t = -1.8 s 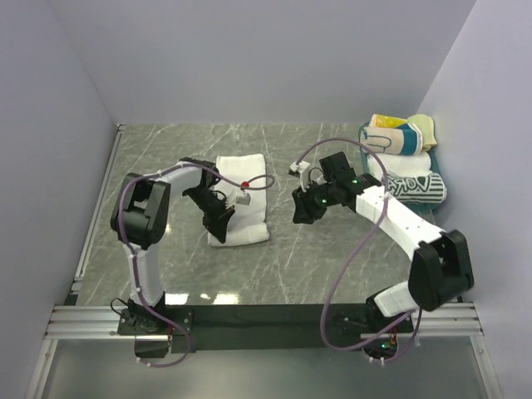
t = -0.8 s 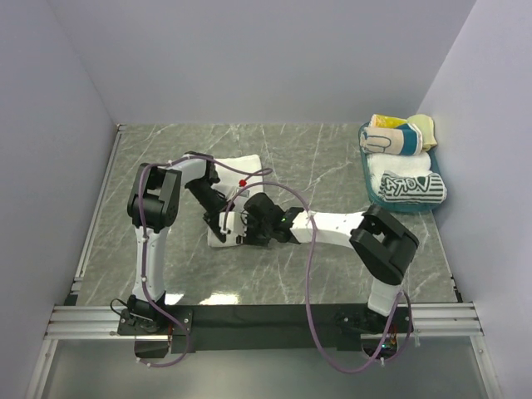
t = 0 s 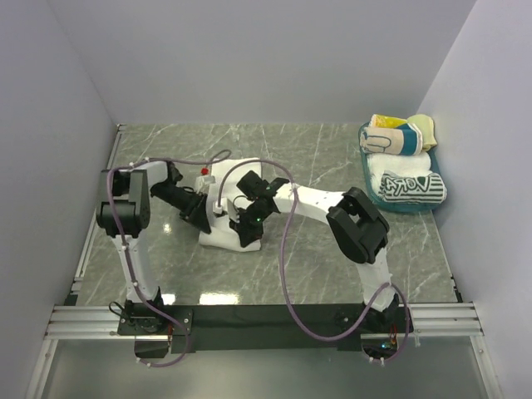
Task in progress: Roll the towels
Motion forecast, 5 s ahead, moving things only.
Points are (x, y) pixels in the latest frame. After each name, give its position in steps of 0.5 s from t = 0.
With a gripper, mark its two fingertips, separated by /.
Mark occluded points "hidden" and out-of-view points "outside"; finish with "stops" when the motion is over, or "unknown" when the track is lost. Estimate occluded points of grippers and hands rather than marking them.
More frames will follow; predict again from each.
white towel: (233, 205) (234, 212) (241, 216) (241, 214) (242, 213) (241, 212) (240, 211) (234, 210) (230, 216) (233, 223) (236, 224)
robot's left gripper: (208, 230)/(210, 231) (181, 211)/(188, 220) (216, 238)/(215, 258) (220, 250)/(220, 253) (220, 249)/(220, 252) (222, 246)/(222, 247) (222, 246)/(223, 247) (216, 243)/(217, 243) (191, 212)/(195, 213) (201, 233)/(205, 251) (218, 251)/(217, 257)
robot's right gripper: (243, 246)/(243, 246) (245, 253)/(245, 253) (247, 255)/(247, 255) (248, 251)/(249, 251) (279, 204)/(289, 197) (294, 219)/(300, 210) (254, 253)/(257, 234) (249, 242)/(249, 242) (245, 251)/(245, 249) (246, 256)/(247, 256) (248, 259)/(249, 259)

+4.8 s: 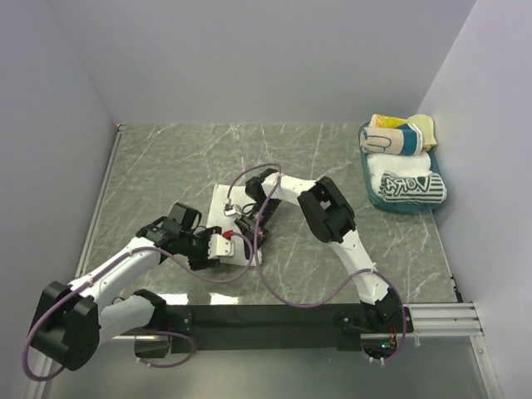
white towel: (235, 225) (237, 223) (238, 221) (239, 219) (235, 218) (229, 221) (224, 234) (229, 240) (230, 237) (229, 231) (228, 228)
robot's left gripper: (217, 246)/(216, 265) (222, 248)/(221, 252) (226, 243)/(226, 245) (228, 246)/(229, 246) (226, 245)/(227, 246) (200, 210)/(205, 215) (177, 216)/(185, 230) (205, 244)/(205, 265) (211, 254)/(210, 261) (215, 248)/(215, 252) (214, 242)/(215, 245)
robot's right gripper: (248, 260)/(248, 259) (251, 247)/(258, 245) (289, 199)/(299, 191) (262, 239)/(267, 218) (256, 242)/(257, 234) (249, 249)/(249, 247) (243, 260)/(244, 259) (245, 264)/(247, 264) (246, 262)/(247, 262) (258, 227)/(268, 225) (280, 204)/(287, 194)

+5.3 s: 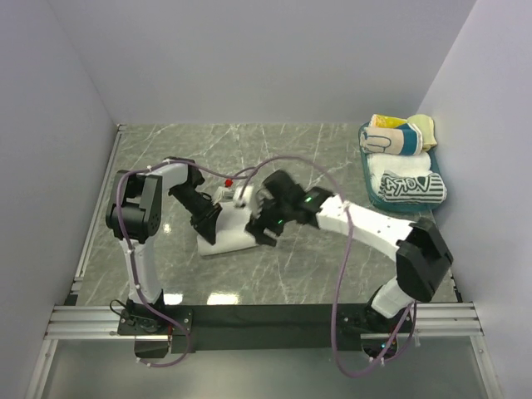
white towel: (227, 228) (225, 227) (223, 225) (223, 224) (227, 235) (232, 243) (233, 239) (233, 235) (231, 236) (229, 237) (226, 234)
robot's left gripper: (214, 242)/(215, 243) (214, 241)/(214, 243) (203, 225)/(206, 228) (174, 202)/(181, 215) (209, 229)/(209, 250) (216, 247)/(215, 256) (219, 246)/(219, 253) (219, 244)/(221, 247) (217, 245)/(218, 246) (216, 245)/(218, 246) (208, 230)/(212, 234)
robot's right gripper: (257, 240)/(262, 220) (242, 246)/(241, 235) (236, 241)/(236, 240) (237, 237)/(237, 236) (239, 252)/(240, 251) (243, 255)/(244, 256) (255, 217)/(262, 212) (302, 199)/(310, 193) (263, 232)/(268, 216) (247, 245)/(246, 231) (241, 241)/(241, 241)

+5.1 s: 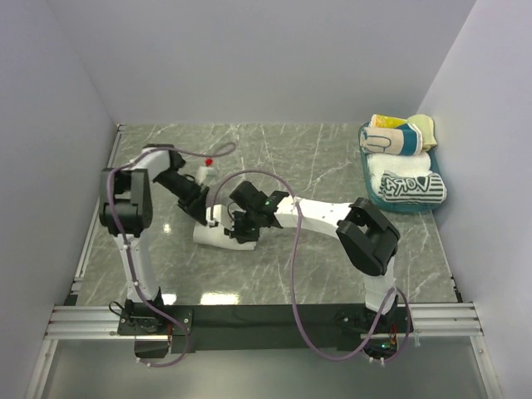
white towel: (225, 234) (221, 242) (224, 250) (225, 252) (229, 247) (234, 241) (237, 242) (236, 247) stops
robot's left gripper: (203, 219)/(207, 223) (168, 197)/(177, 210) (197, 234)/(198, 259) (216, 241)/(212, 261) (222, 241)/(220, 248) (226, 238)/(226, 243) (227, 244)/(228, 247) (228, 249)/(229, 251) (227, 250)/(229, 251) (226, 248)/(228, 248) (221, 245)/(224, 246)
robot's right gripper: (241, 241)/(241, 241) (237, 250)/(237, 249) (239, 256)/(240, 256) (240, 256)/(240, 257) (259, 236)/(265, 237) (303, 197)/(310, 192) (281, 235)/(285, 222) (241, 257)/(243, 237) (238, 258)/(238, 238) (238, 257)/(237, 238) (236, 248)/(236, 242)

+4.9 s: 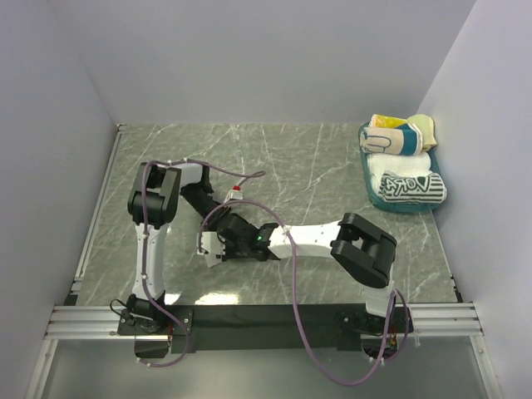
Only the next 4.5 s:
white towel: (236, 249) (242, 240) (323, 182) (371, 160) (395, 162) (401, 164) stops
robot's left gripper: (223, 247)/(225, 247) (191, 221)/(196, 228) (198, 188)/(206, 202) (214, 185)/(223, 199) (213, 190)/(222, 204) (213, 190)/(222, 204) (212, 191)/(222, 204) (212, 192)/(222, 205) (199, 173)/(214, 183) (161, 154)/(185, 162)
robot's right gripper: (236, 248)/(236, 243) (245, 243)/(246, 236) (315, 182)/(318, 175) (391, 145)/(395, 138) (402, 157)/(404, 150) (400, 162)/(402, 155) (399, 170)/(405, 147) (398, 164)/(406, 140) (367, 147)/(385, 124) (324, 183)/(345, 176)

